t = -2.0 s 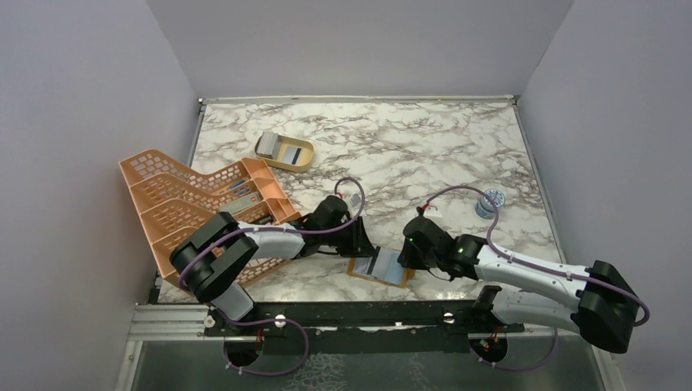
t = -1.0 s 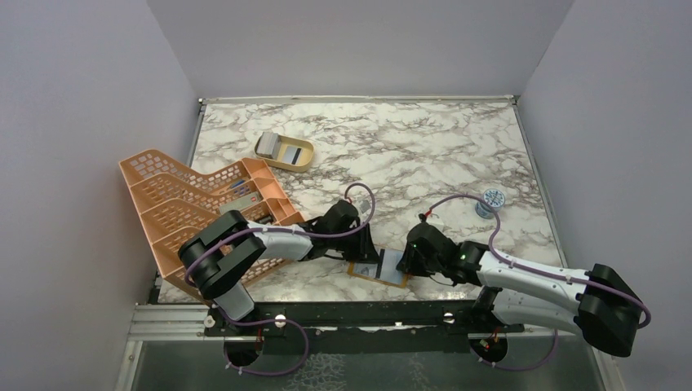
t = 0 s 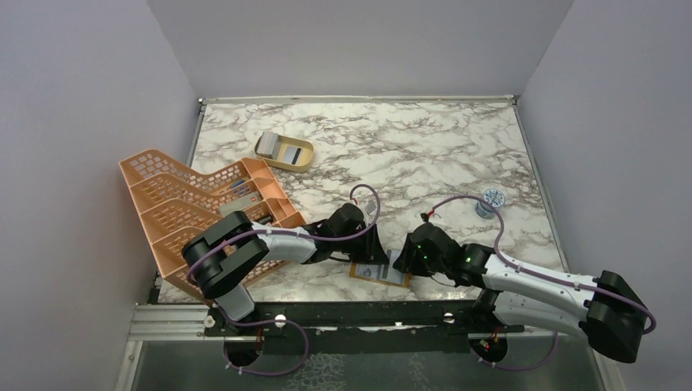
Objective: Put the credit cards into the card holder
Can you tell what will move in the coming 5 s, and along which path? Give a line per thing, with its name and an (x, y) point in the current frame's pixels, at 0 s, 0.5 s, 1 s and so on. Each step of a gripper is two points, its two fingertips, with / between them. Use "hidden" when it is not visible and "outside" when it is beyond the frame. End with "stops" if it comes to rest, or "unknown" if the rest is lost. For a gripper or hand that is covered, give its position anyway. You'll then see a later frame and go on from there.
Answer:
orange card holder: (381, 268) (379, 267) (373, 266) (368, 264) (359, 260) stops
grey card with black stripe: (389, 267) (387, 267) (381, 266) (375, 264) (365, 259) (365, 259) (370, 260) stops
robot's left gripper: (383, 262)/(389, 261) (382, 260)/(388, 260) (374, 260)/(382, 259) (364, 242)/(374, 241) (350, 241)/(360, 240) (342, 235)/(352, 234) (341, 236)/(351, 235) (348, 236)/(356, 235) (343, 235)/(354, 234) (343, 241)/(357, 241) (346, 246)/(357, 245)
robot's right gripper: (394, 264)/(404, 266) (392, 263)/(401, 265) (385, 261)/(394, 263) (378, 257)/(386, 259) (364, 251)/(372, 253) (349, 247)/(358, 248) (354, 251)/(363, 251) (358, 251)/(368, 251) (361, 245)/(372, 246) (373, 254)/(384, 255) (377, 258)/(387, 259)

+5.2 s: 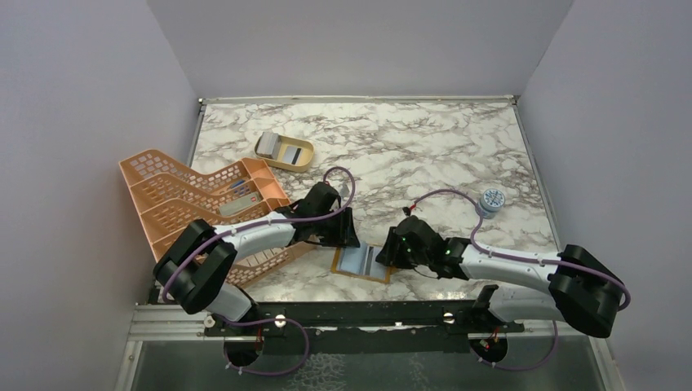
silver credit card: (290, 154) (290, 154) (290, 154) hidden (290, 154) (290, 154) (290, 154) (290, 154) (288, 154) (293, 151) (317, 147)
robot's left gripper: (349, 245)/(360, 245) (363, 248)/(372, 247) (371, 243)/(379, 242) (316, 158)/(332, 162) (274, 136)/(289, 140) (269, 141)/(280, 145) (267, 142)/(277, 147) (267, 140)/(273, 143) (271, 142)/(272, 142) (282, 140)/(282, 140) (309, 135)/(309, 135)
robot's right gripper: (377, 258)/(388, 260) (379, 257)/(389, 258) (391, 248)/(401, 249) (387, 250)/(397, 249) (384, 247)/(393, 246) (383, 248)/(393, 247) (384, 247)/(393, 246) (384, 247)/(394, 246) (384, 247)/(394, 246) (385, 246)/(394, 246) (387, 251)/(396, 252)

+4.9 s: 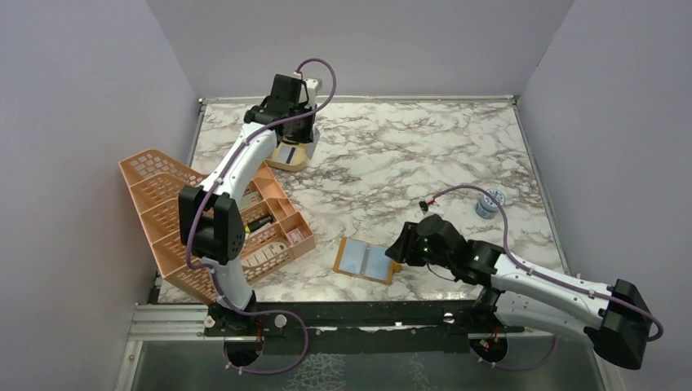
silver credit card: (313, 142) (341, 191) (356, 230) (359, 250) (360, 256) stops
robot's left gripper: (312, 138)/(312, 138) (344, 189)/(344, 189) (353, 222)/(353, 222) (358, 241)/(358, 241) (356, 250)/(356, 250) stops

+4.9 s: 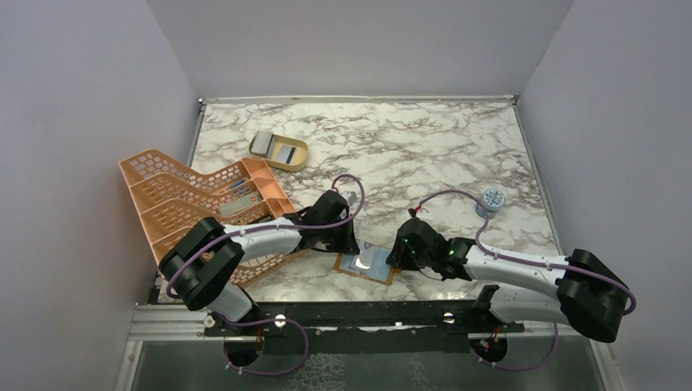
robot's left gripper: (359, 252)/(359, 252) (361, 253)/(361, 253) (363, 255)/(363, 255) (368, 259)/(368, 259) (369, 262)/(374, 262) (358, 255)/(373, 256) (342, 249)/(363, 253) (339, 253)/(359, 258) (335, 250)/(356, 255) (333, 249)/(354, 254) (341, 251)/(359, 253)

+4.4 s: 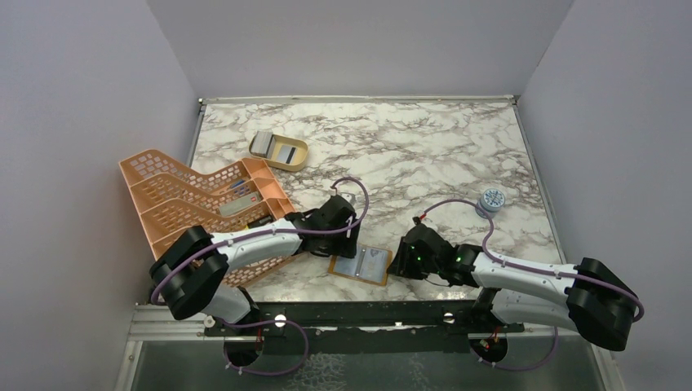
orange card holder: (360, 264) (364, 263) (367, 263) (368, 262) (369, 263) (375, 260) (373, 240) (370, 235) (366, 230) (364, 227) (364, 223)
robot's left gripper: (334, 248)/(355, 252) (338, 251)/(357, 254) (370, 256)/(380, 255) (373, 254)/(379, 254) (353, 257)/(365, 259) (361, 256)/(367, 257) (358, 225)/(363, 225) (356, 222)/(362, 222) stops
robot's right gripper: (388, 270)/(396, 272) (387, 269)/(395, 271) (384, 268)/(391, 269) (382, 259)/(389, 259) (382, 252)/(390, 250) (374, 239)/(381, 230) (375, 239)/(379, 230) (385, 242)/(390, 233) (378, 239)/(382, 231) (378, 233)/(379, 231) (376, 225)/(376, 224)

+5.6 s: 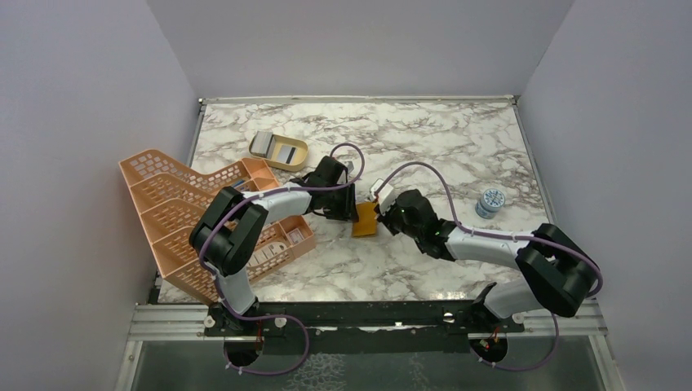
orange card holder: (365, 219) (367, 217) (369, 217) (373, 218) (376, 218) (378, 217) (380, 216) (386, 222) (393, 229) stops
robot's left gripper: (349, 219)/(357, 219) (347, 218)/(356, 218) (352, 217)/(360, 217) (358, 220)/(367, 220) (361, 218)/(370, 219) (368, 208)/(376, 208) (371, 211)/(379, 212) (375, 216)/(383, 217) (388, 228)/(396, 230) (384, 227)/(392, 228) (390, 219)/(392, 220)
robot's right gripper: (378, 213)/(379, 212) (380, 210)/(382, 210) (381, 208)/(382, 207) (381, 206)/(382, 205) (384, 207)/(385, 207) (385, 206)/(386, 206) (389, 208)/(390, 208) (385, 214)/(394, 211) (403, 226)/(414, 228) stops

